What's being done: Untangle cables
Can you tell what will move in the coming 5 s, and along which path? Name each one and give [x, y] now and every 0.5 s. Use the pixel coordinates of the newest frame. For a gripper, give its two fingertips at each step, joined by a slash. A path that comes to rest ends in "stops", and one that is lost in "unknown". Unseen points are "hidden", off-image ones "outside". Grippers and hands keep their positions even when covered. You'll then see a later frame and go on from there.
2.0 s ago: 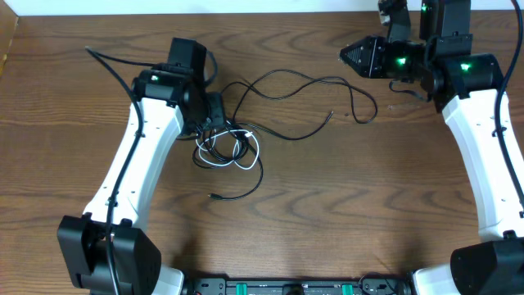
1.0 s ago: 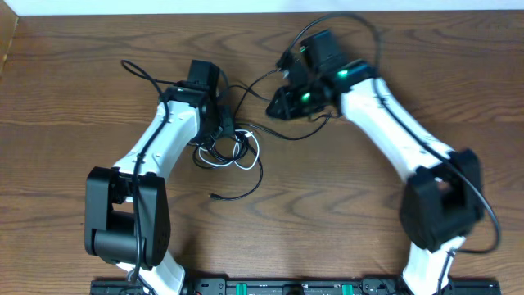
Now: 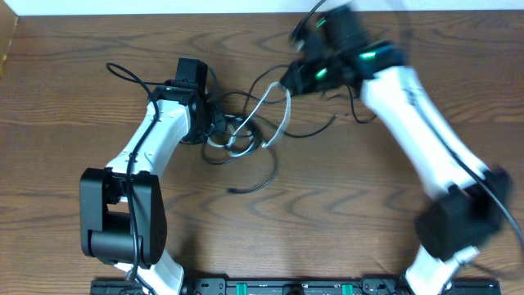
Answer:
white cable: [254, 125] [245, 148] [245, 148] [245, 148] [245, 148] [230, 144] [215, 139] [204, 115] [194, 90] [189, 77] [186, 71]
long black cable: [288, 116] [291, 117] [291, 117] [291, 117] [291, 117] [282, 124] [274, 131] [273, 132] stops
short black cable: [258, 136] [260, 135] [260, 135] [260, 135] [260, 135] [251, 139] [242, 143] [240, 141] [239, 140] [238, 138] [237, 136]
robot's left gripper: [207, 130]/[221, 125] [207, 130]/[221, 125] [196, 121]/[224, 119] [196, 137]/[215, 133] [217, 135]/[225, 133] [214, 118]/[215, 118] [196, 83]/[197, 83] [175, 30]/[176, 30] outside outside outside
robot's right gripper: [281, 83]/[281, 83] [326, 30]/[326, 30] [305, 53]/[318, 50] [306, 57]/[322, 53] [307, 57]/[323, 53] [301, 59]/[318, 55] [264, 72]/[279, 66] [251, 84]/[268, 77] [244, 91]/[263, 79] [239, 96]/[257, 82] [236, 101]/[255, 81]

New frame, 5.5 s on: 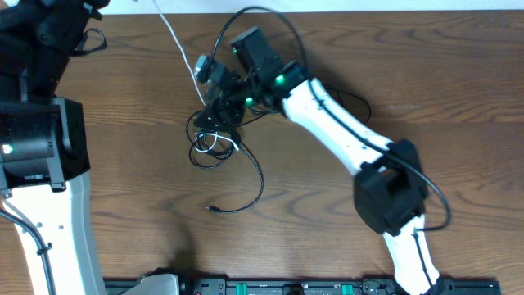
white cable: [184, 66] [204, 54] [222, 44] [220, 51] [221, 60] [220, 63] [219, 65] [222, 67] [229, 77] [231, 81] [227, 75]
long black cable: [270, 133] [277, 121] [284, 109] [297, 97] [303, 92] [303, 92] [303, 92] [304, 94] [308, 100] stops
short black cable: [236, 134] [249, 117] [262, 99] [274, 81] [280, 72] [280, 72] [280, 73] [282, 77] [288, 90] [291, 95] [290, 97]
robot's left gripper: outside outside [129, 6]/[130, 5] [148, 52]/[149, 51] [168, 74]/[170, 73] [163, 80]/[164, 79] [163, 80]/[164, 80] [163, 80]/[164, 80] [166, 83]/[167, 83] [176, 80]/[177, 80] [162, 48]/[164, 48]
robot's right gripper: [197, 122]/[207, 98] [208, 96]/[208, 96] [259, 54]/[259, 54] [267, 49]/[267, 49] [277, 50]/[285, 47] [267, 63]/[277, 62] [269, 71]/[275, 71] [277, 78]/[277, 78] [286, 65]/[286, 65] [287, 75]/[305, 73] [269, 84]/[282, 82]

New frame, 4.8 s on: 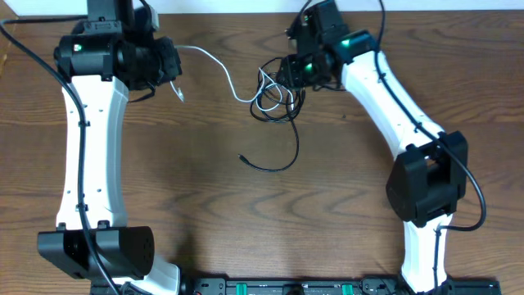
white cable: [231, 82] [221, 60] [212, 50] [214, 56] [206, 57] [205, 65] [219, 92] [224, 106] stops
short black cable: [291, 96] [289, 98] [285, 102] [280, 105] stops
robot's left gripper: [172, 65]/[173, 65] outside outside outside outside [153, 34]/[155, 33] [154, 88]/[167, 85] [216, 92]/[231, 95] [243, 105]/[256, 109] [254, 97]/[266, 103] [255, 100]/[267, 106]
robot's right gripper: [276, 80]/[290, 78] [270, 91]/[282, 90] [269, 95]/[281, 94] [266, 96]/[279, 94] [267, 94]/[281, 92] [269, 95]/[282, 93] [283, 91]/[296, 90] [285, 90]/[300, 89] stops

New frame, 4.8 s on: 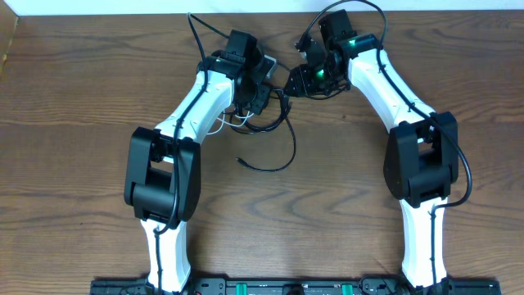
white cable: [224, 106] [224, 107] [224, 110] [232, 103] [238, 85] [242, 70] [241, 70] [244, 70] [245, 69] [265, 63] [333, 62]
long black cable: [301, 107] [301, 107] [301, 107] [309, 110] [311, 111] [311, 111] [311, 111] [311, 111] [311, 111] [311, 111] [321, 111]
short black cable: [277, 107] [277, 107] [276, 109] [271, 120] [270, 123] [270, 123] [270, 123] [270, 123] [270, 123] [270, 123] [287, 123]
robot's left gripper: [254, 97]/[266, 103] [252, 107]/[263, 112] [247, 117]/[248, 118] [237, 76]/[239, 77] [219, 35]/[221, 36] outside outside outside outside outside [178, 30]/[187, 28]
robot's right gripper: [286, 91]/[301, 90] [287, 92]/[302, 91] [287, 92]/[302, 90] [286, 91]/[301, 89] [284, 91]/[297, 90] [276, 93]/[289, 90] [265, 76]/[277, 65] [244, 60]/[249, 31] [225, 48]/[227, 43] [278, 41]/[278, 41] outside

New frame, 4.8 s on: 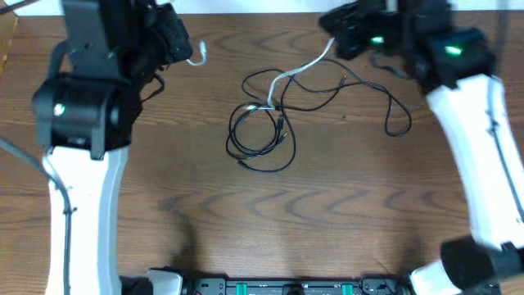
white cable: [291, 66] [396, 57] [414, 64] [457, 56] hidden [512, 107] [508, 106] [512, 107] stops
long black cable: [311, 111] [335, 111] [342, 111] stops
short black cable: [270, 123] [312, 124] [324, 126] stops
robot's left gripper: [172, 19]/[174, 18] [174, 41]/[200, 34] [194, 64]/[220, 62] [208, 81]/[231, 80] [208, 80]/[231, 80] [208, 79]/[232, 79] [208, 79]/[232, 79] [208, 79]/[232, 78] [241, 78]/[264, 81] [267, 106]/[295, 96] [285, 97]/[295, 91]
robot's right gripper: [332, 17]/[332, 17] outside outside outside outside outside outside outside [522, 28]/outside [461, 21]/[502, 29] [457, 23]/[498, 31]

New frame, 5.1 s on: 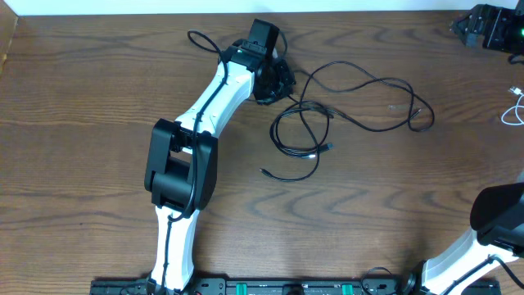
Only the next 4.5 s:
long black cable: [342, 111] [289, 104] [235, 96] [239, 92] [242, 89] [242, 90] [242, 89] [254, 72] [261, 76] [259, 101]
short black cable: [324, 126] [275, 128] [227, 131] [231, 137] [233, 135] [247, 123] [281, 94] [332, 70] [364, 68] [378, 78]
robot's left gripper: [291, 90]/[292, 89] [277, 22]/[279, 22] outside outside outside outside outside outside outside [161, 34]/[163, 33]
robot's right gripper: [455, 24]/[496, 31] [408, 26]/[447, 26] [364, 31]/[399, 19] [330, 40]/[359, 24] [280, 78]/[299, 51] [265, 134]/[269, 111] [279, 103]/[279, 103] [389, 27]/[389, 27] [386, 15]/[386, 15] [405, 20]/[405, 20]

